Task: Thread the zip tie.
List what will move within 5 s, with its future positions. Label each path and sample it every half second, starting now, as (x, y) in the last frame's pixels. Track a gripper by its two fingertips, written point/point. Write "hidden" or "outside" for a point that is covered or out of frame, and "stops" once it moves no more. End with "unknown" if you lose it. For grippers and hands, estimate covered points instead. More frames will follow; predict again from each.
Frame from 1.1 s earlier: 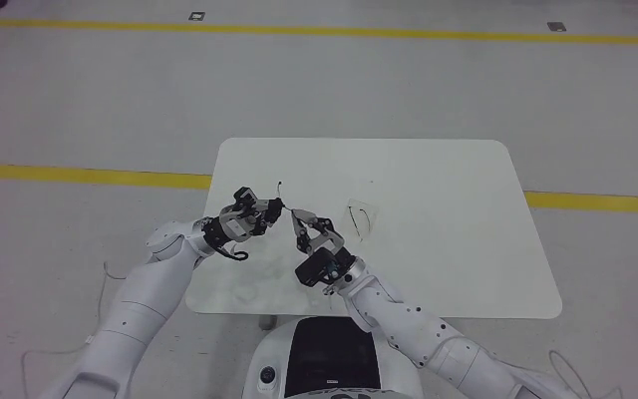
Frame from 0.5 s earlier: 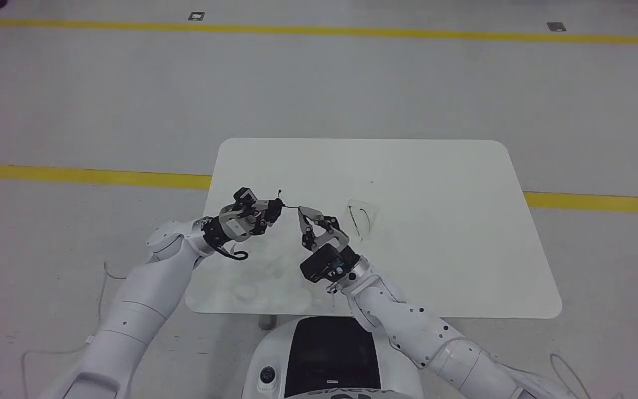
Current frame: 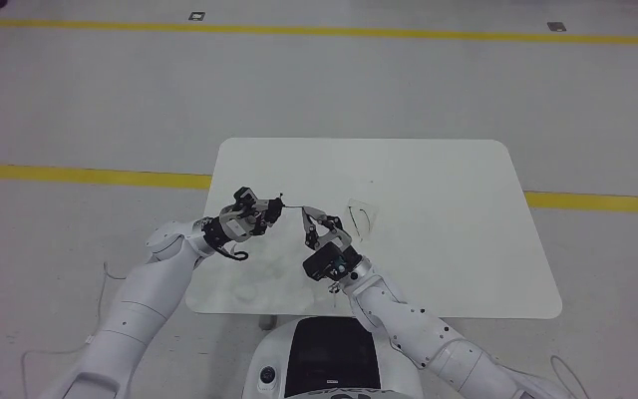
black zip tie: (289, 206) (292, 206) (294, 206) (296, 205) (298, 205) (298, 205) (299, 211) (299, 214) (295, 215) (283, 222) (291, 218)
black plastic part: (274, 209) (274, 209) (274, 209) (274, 209) (274, 209) (274, 209) (274, 209) (273, 209) (268, 209) (255, 216) (262, 212)
robot's left gripper: (283, 205)/(283, 204) (283, 205)/(283, 204) (283, 205)/(283, 204) (283, 205)/(283, 204) (283, 205)/(283, 204) (283, 205)/(283, 204) (283, 205)/(283, 204) (283, 205)/(283, 204) (275, 203)/(275, 203) (263, 211)/(263, 210) (277, 208)/(276, 208)
robot's right gripper: (302, 206)/(302, 205) (304, 204)/(305, 204) (306, 204)/(307, 203) (309, 203)/(309, 203) (311, 203)/(312, 203) (310, 203)/(311, 203) (313, 203)/(314, 203) (315, 208)/(316, 207) (310, 224)/(358, 191) (326, 224)/(373, 187) (351, 219)/(397, 182)

